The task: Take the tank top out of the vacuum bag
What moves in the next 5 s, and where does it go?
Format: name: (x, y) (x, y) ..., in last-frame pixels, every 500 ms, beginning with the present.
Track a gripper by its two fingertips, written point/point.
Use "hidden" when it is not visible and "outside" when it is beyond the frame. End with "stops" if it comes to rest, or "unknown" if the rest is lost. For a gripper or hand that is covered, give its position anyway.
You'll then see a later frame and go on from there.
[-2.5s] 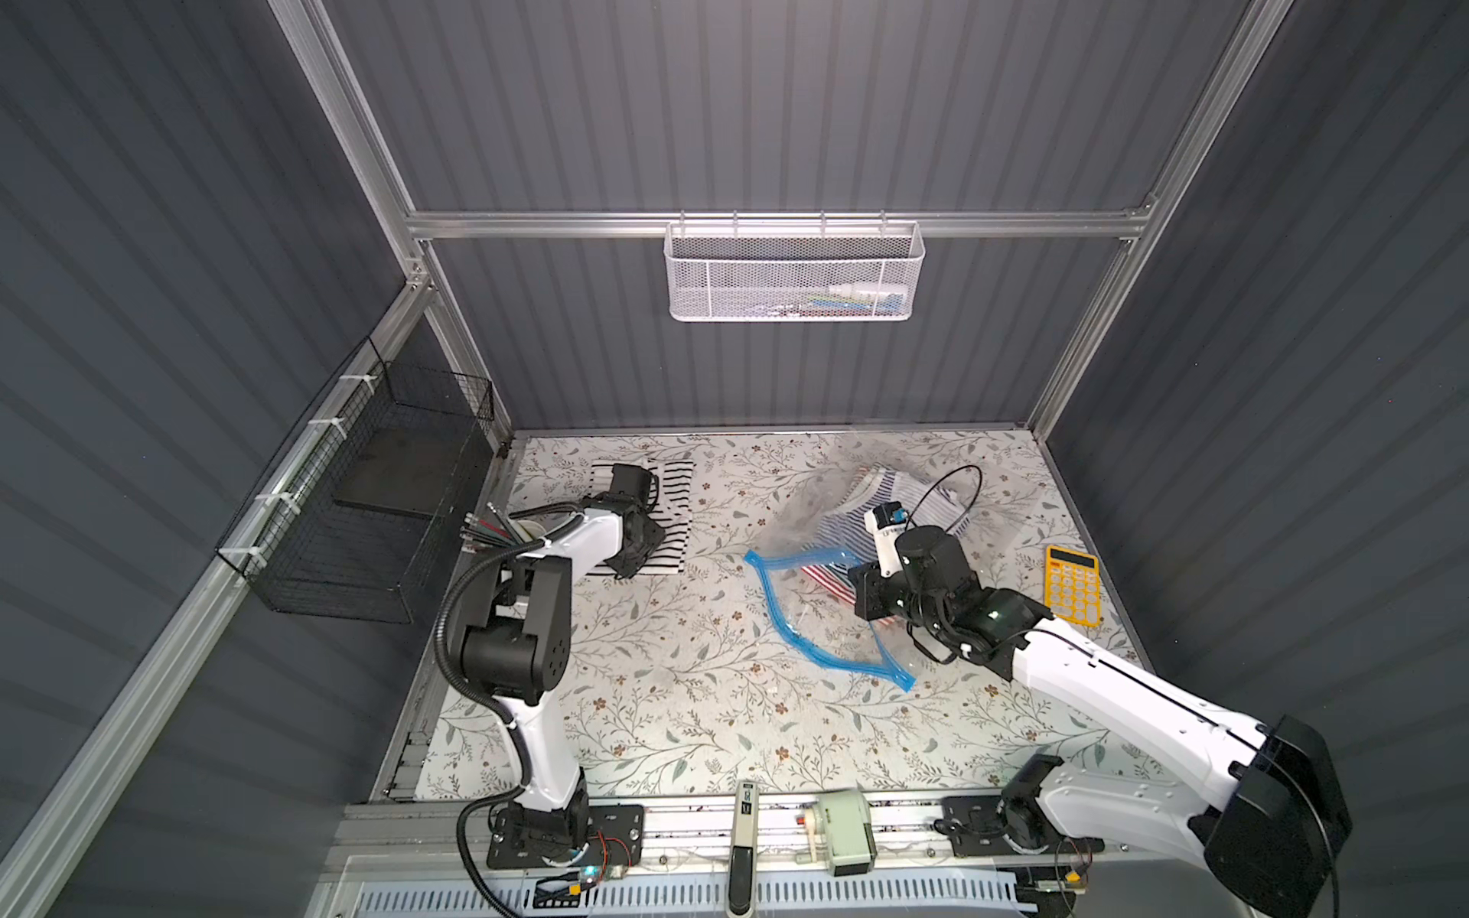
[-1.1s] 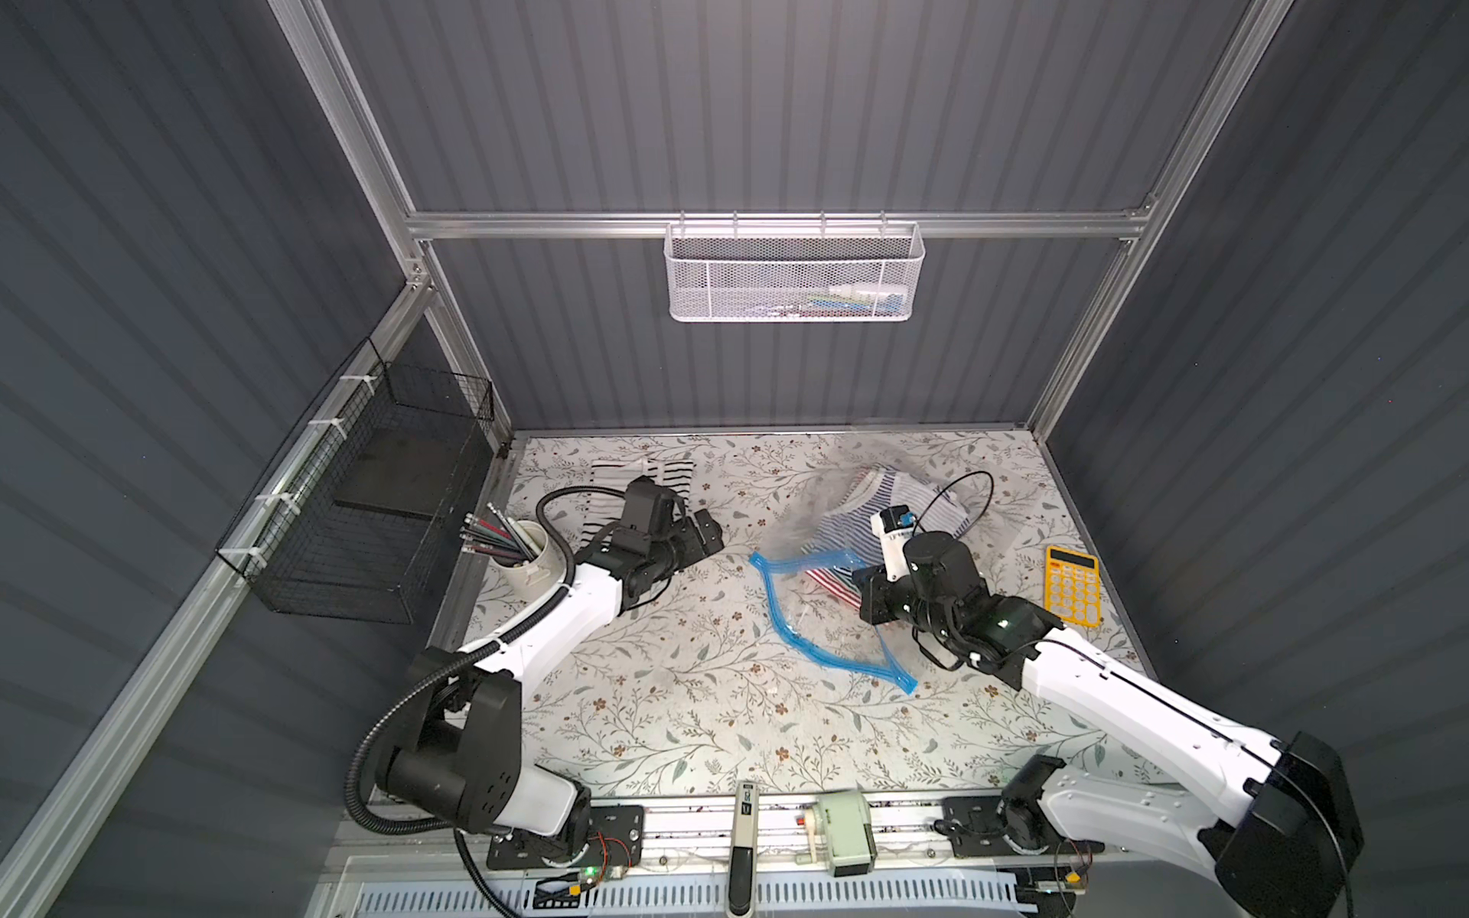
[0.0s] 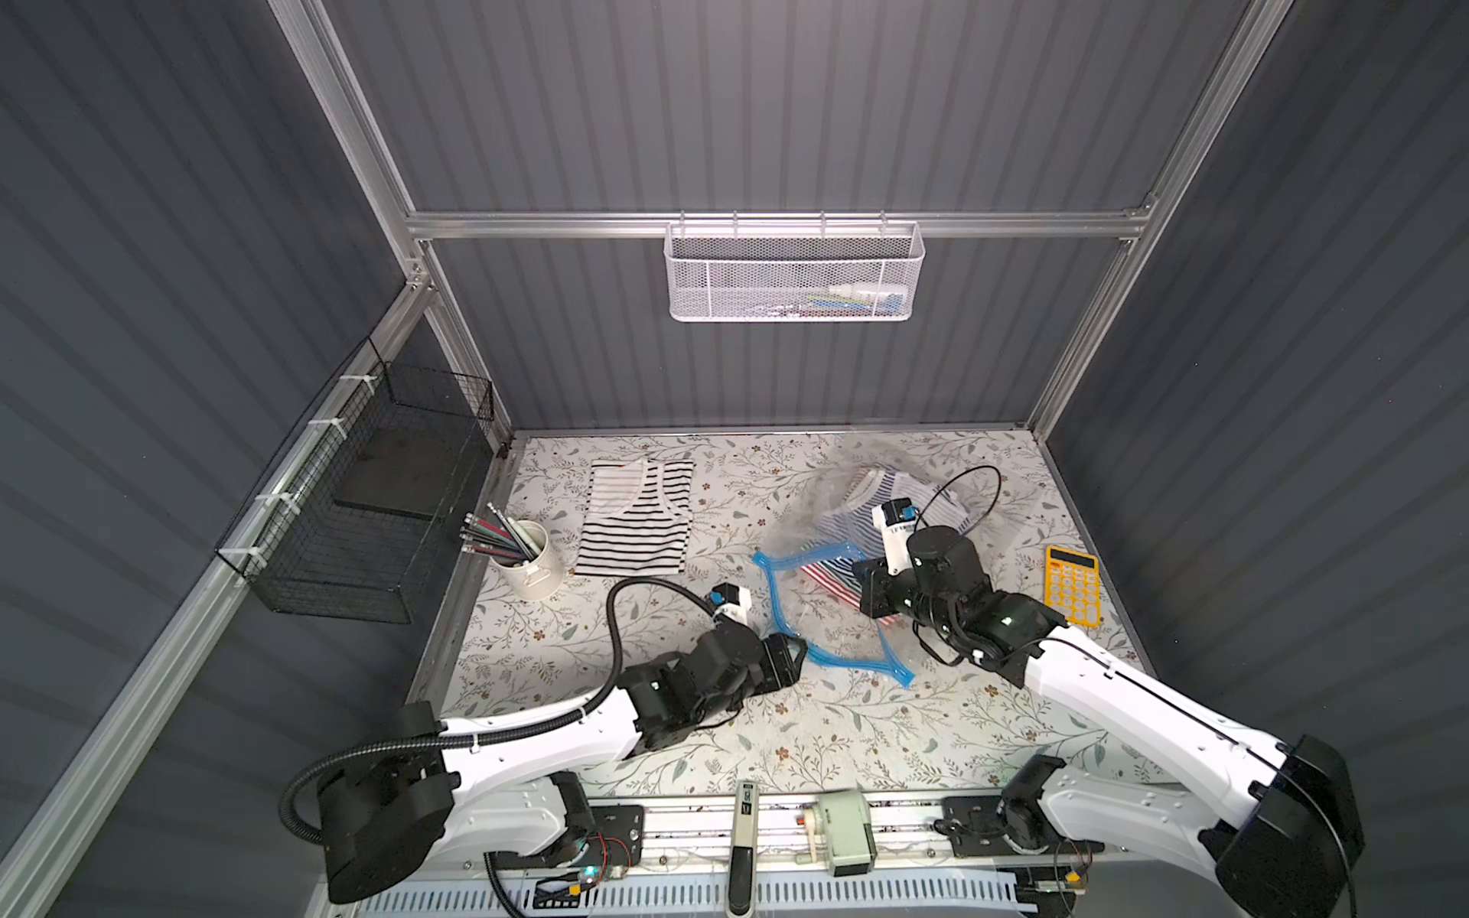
robot's left gripper: (770, 654)/(804, 645) (800, 668)/(830, 664) (818, 665)/(833, 663) (847, 657)/(864, 656) (848, 625)/(863, 621) (854, 611)/(867, 602) (861, 595)/(871, 585) (862, 584)/(873, 573) stops

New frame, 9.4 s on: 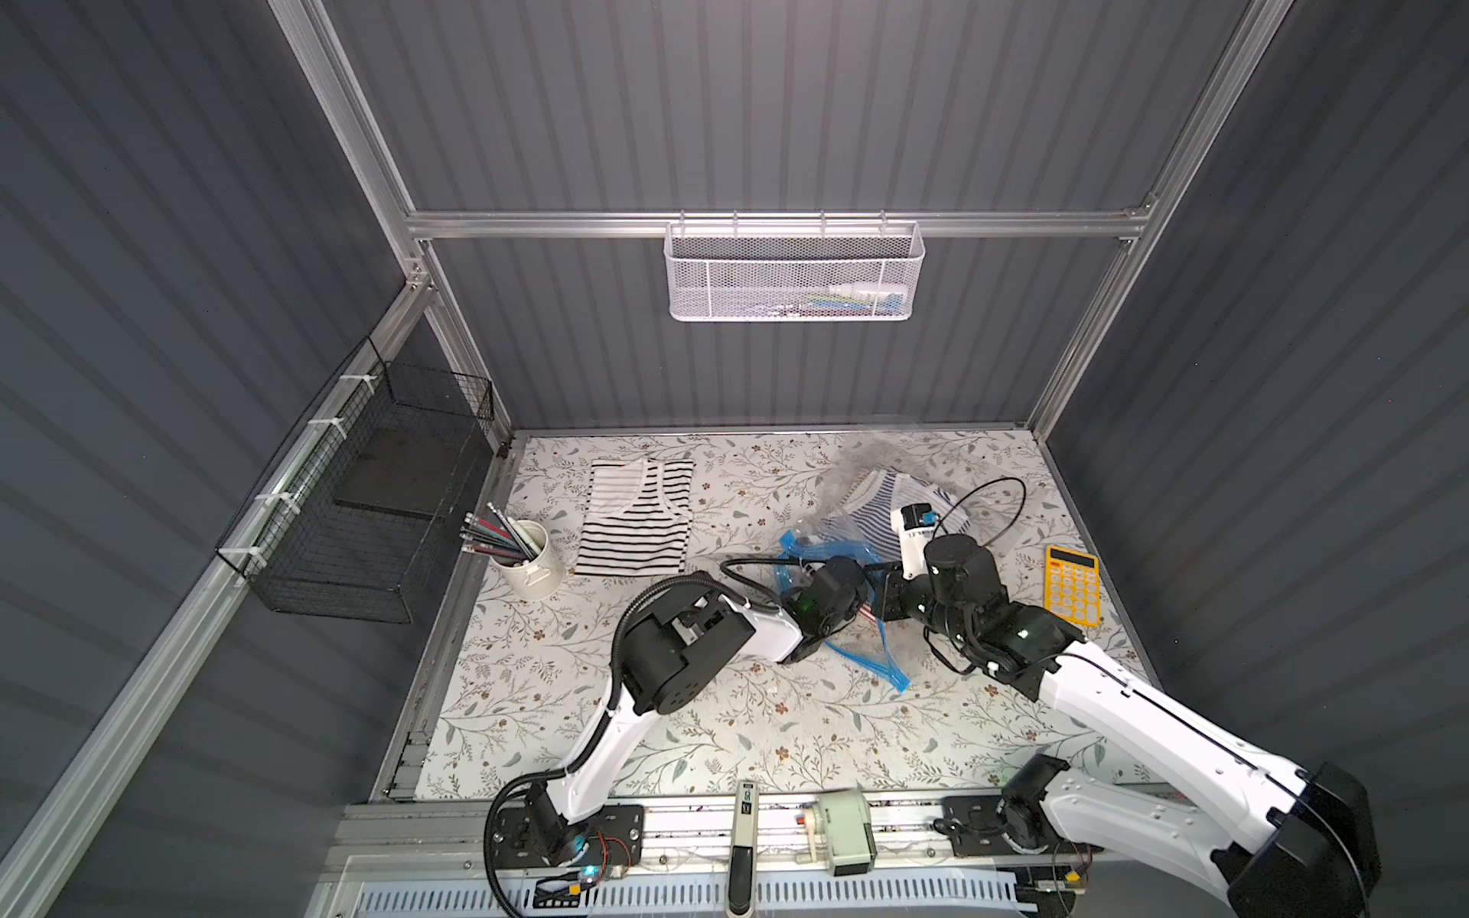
navy-and-white striped tank top: (884, 523) (880, 527) (867, 549) (852, 574) (842, 591) (842, 594) (845, 599) (842, 599) (838, 597) (817, 597) (762, 587)
robot's left gripper: (870, 563)/(871, 562) (871, 553)/(871, 553) (870, 578)/(870, 578) (838, 608)/(841, 604) (833, 623)/(846, 602) (853, 601)/(854, 600) (853, 583)/(853, 582) (835, 572)/(835, 571) (822, 567)/(822, 565) (792, 555)/(792, 554) (745, 539)/(746, 538)

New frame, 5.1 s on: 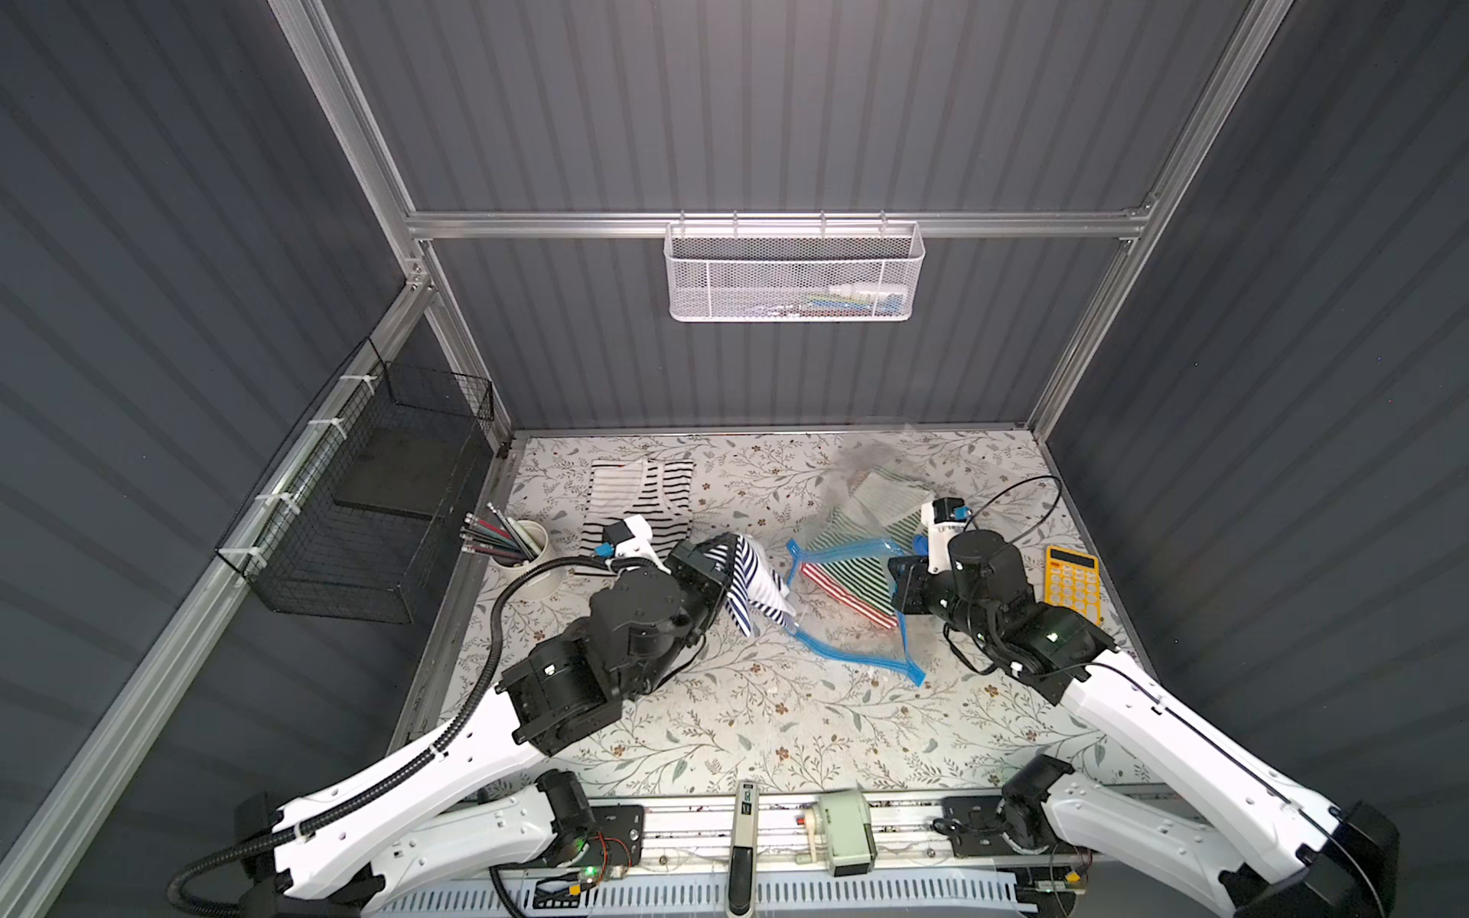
navy-and-white striped tank top: (751, 585) (718, 581) (713, 562) (702, 535) (693, 497) (669, 471) (654, 458) (647, 445) (643, 443) (645, 465) (646, 482)
robot's left gripper: (734, 539)/(734, 537) (702, 533)/(703, 532) (703, 516)/(704, 515) (687, 491)/(688, 490) (674, 457)/(675, 455) (646, 428)/(647, 427) (633, 417)/(634, 415) (622, 395)/(623, 394) (621, 397)/(621, 396) (624, 440)/(625, 439) (628, 478)/(629, 476)
robot's right gripper: (891, 561)/(891, 561) (893, 562)/(893, 562) (892, 564)/(892, 564) (887, 576)/(888, 576) (883, 580)/(884, 580) (879, 578)/(879, 578) (867, 569)/(867, 569) stops

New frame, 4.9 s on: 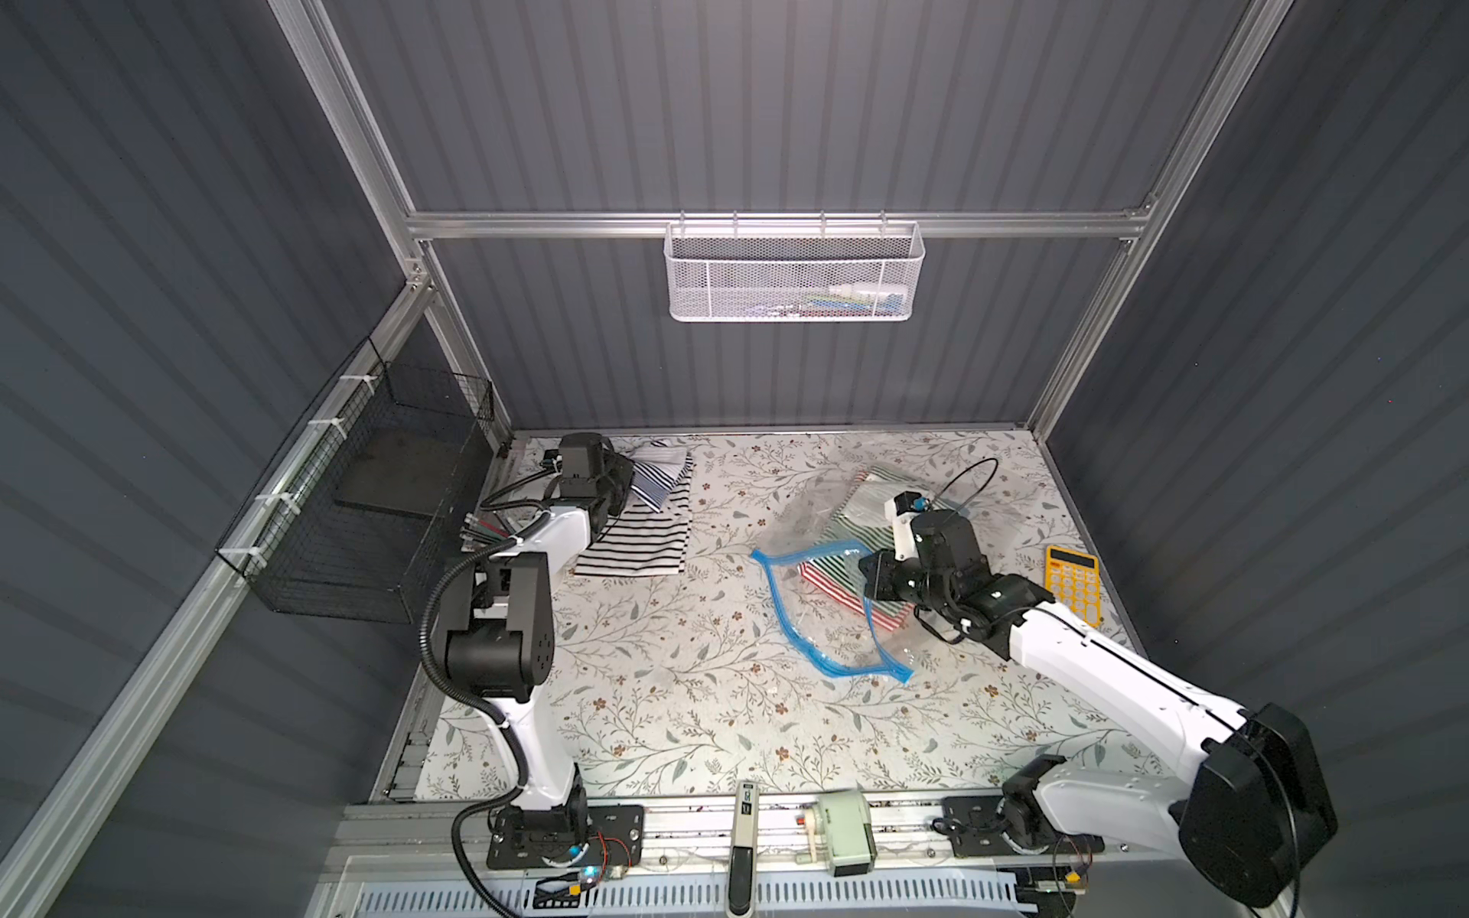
navy-and-white striped tank top: (645, 480) (647, 489) (647, 497) (647, 504) stops
robot's left gripper: (626, 467)/(626, 465) (634, 495)/(634, 494) (638, 510)/(640, 499) (639, 525)/(642, 514) (638, 520)/(638, 519) (642, 536)/(647, 525) (628, 561)/(643, 541) (596, 545)/(633, 515) (567, 530)/(610, 518) (578, 549)/(611, 526) (586, 575)/(605, 538)

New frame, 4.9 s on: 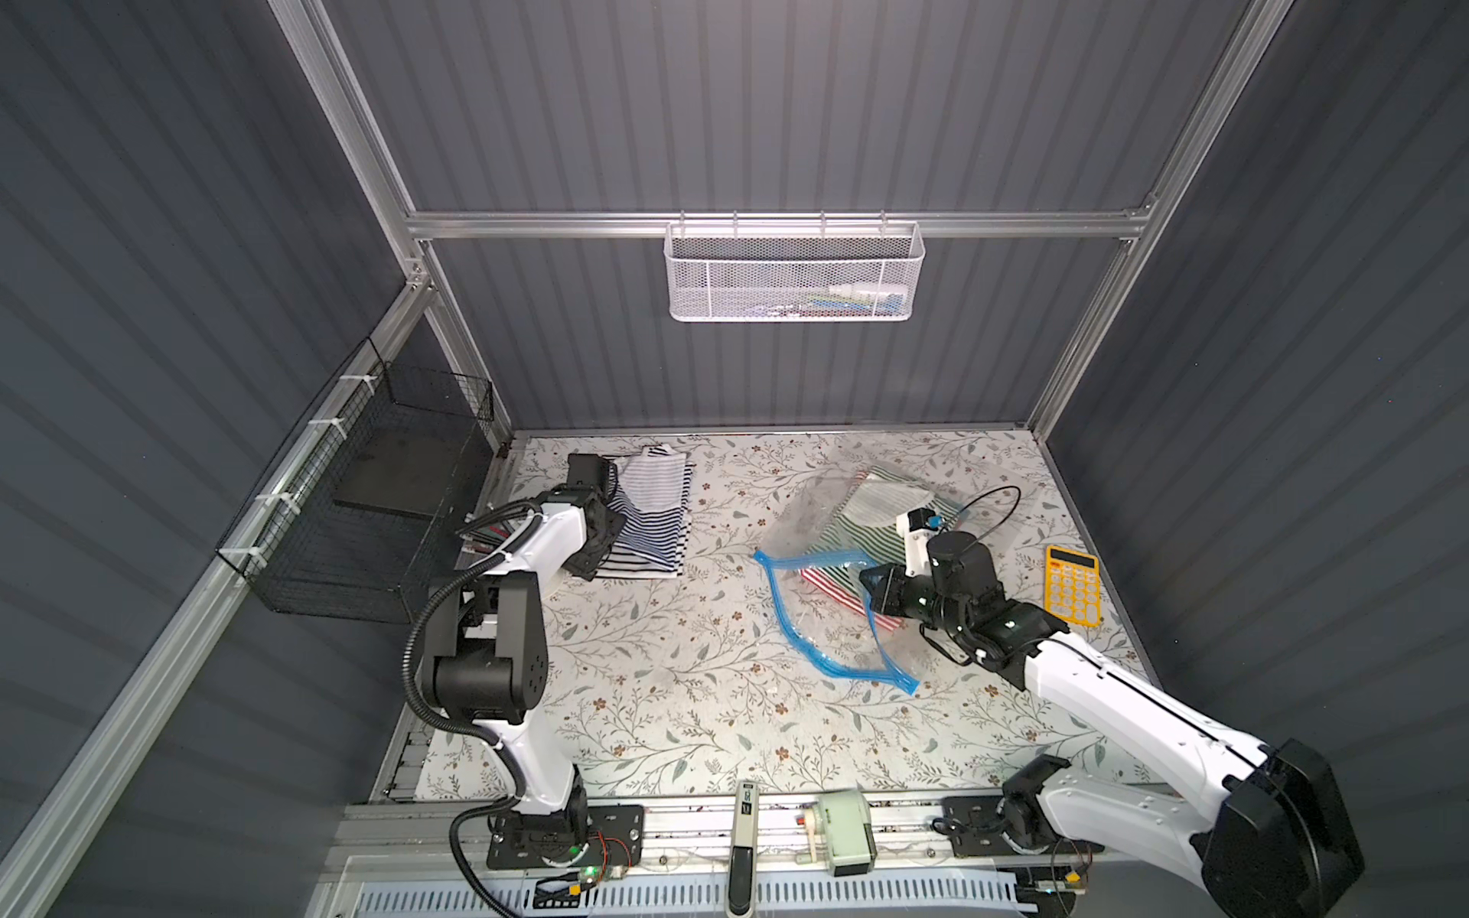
robot's left gripper: (586, 566)/(607, 531) (589, 572)/(601, 533) (597, 546)/(598, 545) (589, 534)/(594, 529) (600, 542)/(631, 530) (638, 561)/(665, 560) (648, 560)/(664, 560) (653, 556)/(654, 556) (665, 525)/(665, 525) (655, 535)/(696, 534) (622, 559)/(676, 553)

